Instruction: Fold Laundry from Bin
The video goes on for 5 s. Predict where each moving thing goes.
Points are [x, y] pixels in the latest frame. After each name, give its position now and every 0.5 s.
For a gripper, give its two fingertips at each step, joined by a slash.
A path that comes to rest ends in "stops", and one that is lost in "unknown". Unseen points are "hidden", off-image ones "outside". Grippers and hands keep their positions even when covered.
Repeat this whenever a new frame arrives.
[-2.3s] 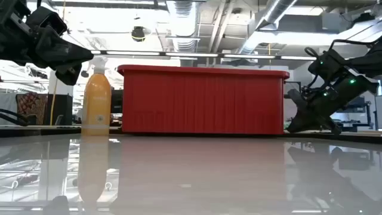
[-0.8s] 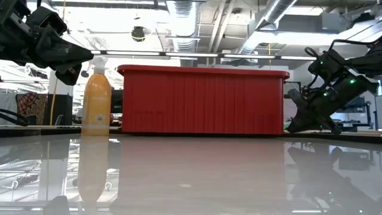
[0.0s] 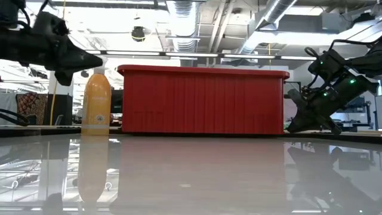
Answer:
dark blue jeans: hidden hidden hidden hidden hidden hidden hidden hidden [229, 41] [249, 30] [301, 78]
left gripper: [102, 60]/[101, 64] [103, 51]/[103, 55] [107, 34]/[107, 38] [130, 18]/[129, 22] [147, 20]/[144, 25] [152, 31]/[147, 39] [153, 30]/[146, 40] [154, 28]/[147, 39] [155, 24]/[150, 36] [155, 21]/[153, 33] [154, 12]/[153, 30]
right gripper: [287, 129]/[290, 132] [286, 127]/[289, 130] [274, 109]/[277, 112] [237, 46]/[239, 50] [219, 43]/[222, 46] [211, 68]/[214, 70] [209, 72]/[213, 73] outside outside outside outside

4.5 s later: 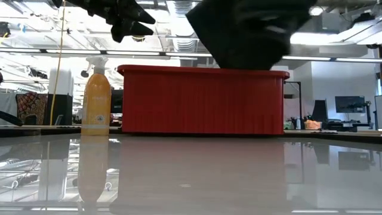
dark blue jeans: [249, 30] [301, 78] [293, 86] [284, 94] [276, 102] [267, 105] [258, 100] [251, 100] [251, 102] [250, 104] [247, 107]
left gripper: [155, 21]/[153, 33] [154, 12]/[153, 30] [190, 30]/[191, 40] [226, 49]/[230, 50] [261, 67]/[269, 60] [246, 100]/[259, 91] [228, 64]/[233, 61] [221, 67]/[226, 63] [205, 53]/[211, 43] [189, 51]/[196, 37] [170, 94]/[178, 85]
right gripper: outside outside outside outside [276, 29]/[281, 31] [282, 25]/[295, 27] outside [303, 91]/[319, 99] [306, 103]/[316, 108] [304, 108]/[310, 112] [283, 87]/[288, 90]

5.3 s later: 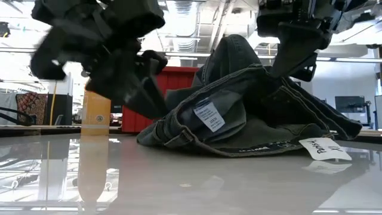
dark blue jeans: [245, 109] [245, 109] [247, 107] [254, 90] [252, 56] [245, 66] [238, 75] [230, 77] [234, 89] [286, 102] [245, 107]
left gripper: [159, 119]/[168, 113] [153, 124]/[173, 112] [155, 141]/[171, 123] [169, 99]/[174, 94] outside outside outside outside outside outside outside
right gripper: [270, 75]/[275, 77] [270, 75]/[275, 78] [274, 70]/[279, 73] [289, 55]/[295, 58] outside outside outside [218, 37]/[224, 51] [236, 47]/[244, 60] outside outside

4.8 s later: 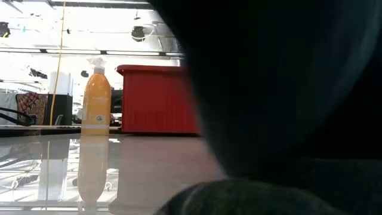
dark blue jeans: [281, 105] [191, 110] [191, 110] [180, 91] [169, 72] [146, 83] [137, 91] [137, 96] [147, 99] [164, 112] [167, 133]
right gripper: outside outside outside outside [251, 24]/[255, 26] [253, 65]/[258, 69] [259, 60]/[267, 72] [273, 86]/[280, 96] [294, 120]/[300, 123] [297, 92]/[304, 99] [242, 70]/[253, 88]

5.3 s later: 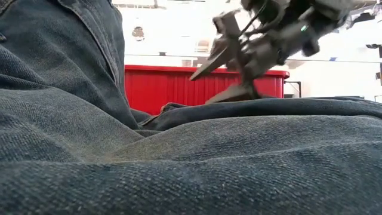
dark blue jeans: [167, 134] [167, 134] [171, 136] [175, 137] [183, 132] [185, 132] [185, 134] [184, 135] [182, 136] [184, 136] [185, 135]
left gripper: outside outside outside [67, 37]/[63, 44] [70, 18]/[69, 40] [93, 55]/[77, 77] [97, 75]/[85, 89] [92, 59]/[85, 72] [85, 36]/[82, 49] [89, 45]/[81, 69] [95, 55]/[85, 81]
right gripper: [190, 79]/[205, 103] [148, 109]/[176, 124] [174, 105]/[191, 115] [201, 101]/[206, 105] [202, 94]/[205, 97] [201, 91]/[204, 94] [201, 89]/[204, 93] [201, 88]/[204, 92] [201, 88]/[204, 91] [200, 87]/[203, 91] [199, 86]/[202, 89]

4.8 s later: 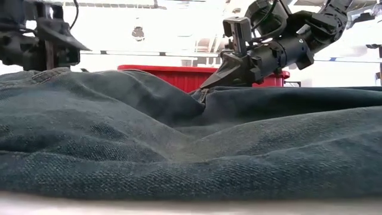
dark blue jeans: [185, 136] [185, 133] [182, 127] [197, 99] [201, 76] [178, 90] [176, 114] [190, 100] [203, 86] [206, 82] [213, 76]
left gripper: [91, 50]/[81, 81] [103, 62]/[91, 82] [103, 51]/[99, 59] [100, 29]/[98, 35] [97, 6]/[95, 10] outside outside outside outside outside outside
right gripper: [200, 87]/[203, 91] [197, 84]/[200, 87] [196, 79]/[199, 83] [205, 45]/[208, 49] [208, 14]/[211, 18] [199, 4]/[202, 7] [210, 10]/[214, 15] [210, 6]/[214, 10] [210, 2]/[214, 6] [178, 54]/[195, 62] [170, 67]/[185, 83]

